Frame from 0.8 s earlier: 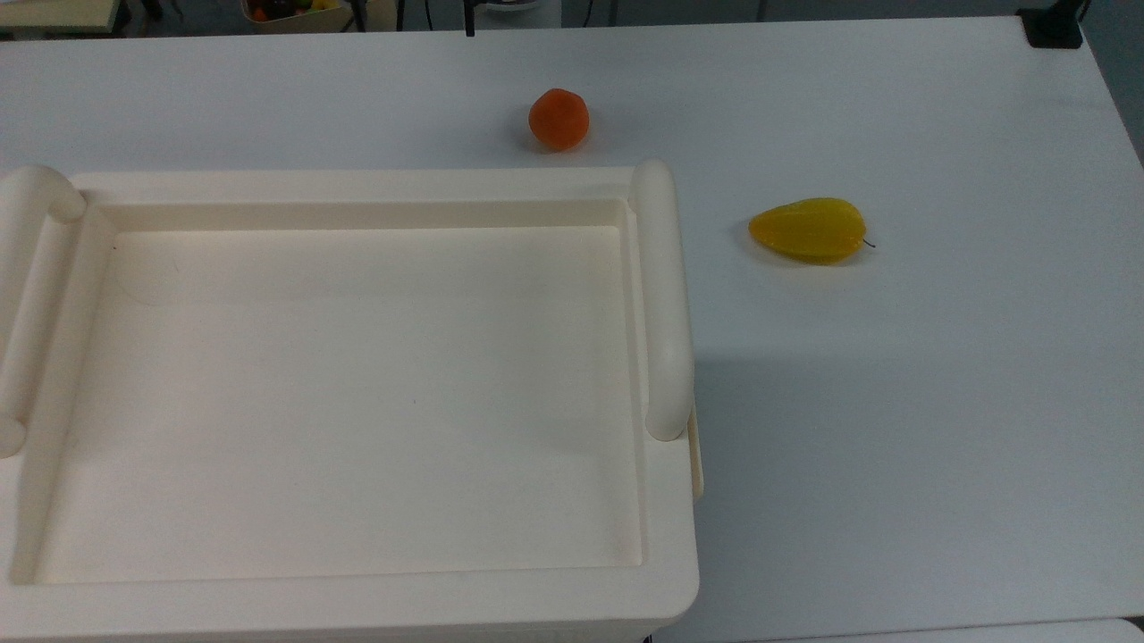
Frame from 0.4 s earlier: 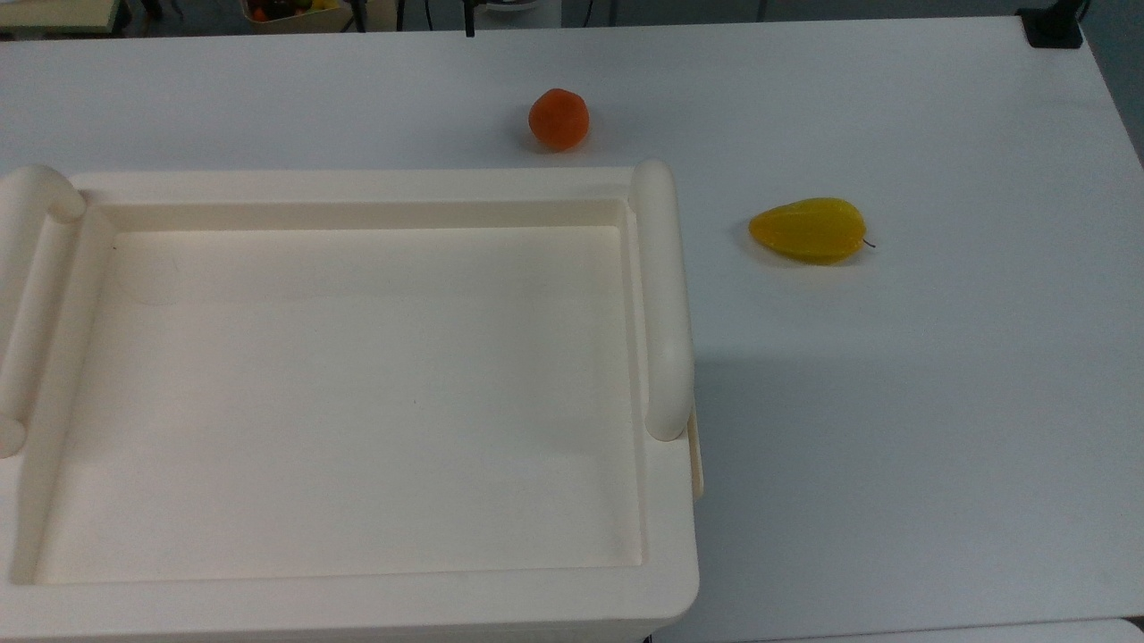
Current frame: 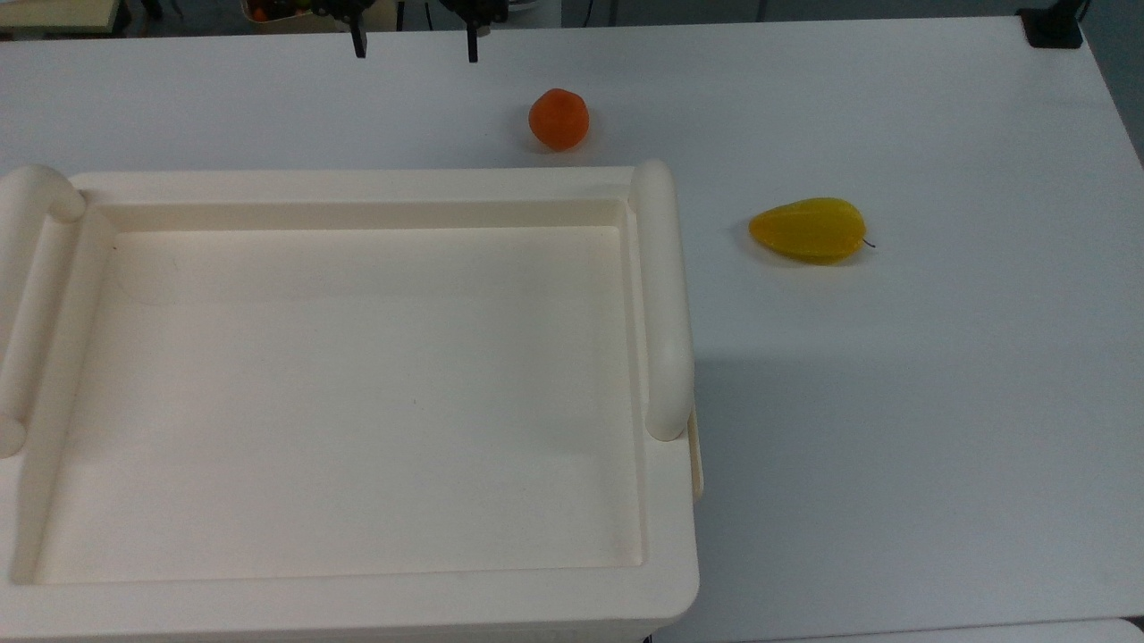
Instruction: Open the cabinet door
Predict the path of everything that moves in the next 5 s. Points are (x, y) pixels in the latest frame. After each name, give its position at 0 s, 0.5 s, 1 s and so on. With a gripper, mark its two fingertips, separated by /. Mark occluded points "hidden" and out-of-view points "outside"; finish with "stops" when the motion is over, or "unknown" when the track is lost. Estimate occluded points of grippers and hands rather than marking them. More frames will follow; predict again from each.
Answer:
gripper: (371, 55)/(472, 58) (419, 144)/(529, 151) (458, 215)/(578, 218) (511, 241)/(602, 241) (534, 255)/(585, 255) (555, 256)/(574, 256) (553, 240)/(572, 240) (538, 215)/(572, 216) (482, 123)/(600, 129) (481, 87)/(616, 90) (511, 166)/(644, 165)

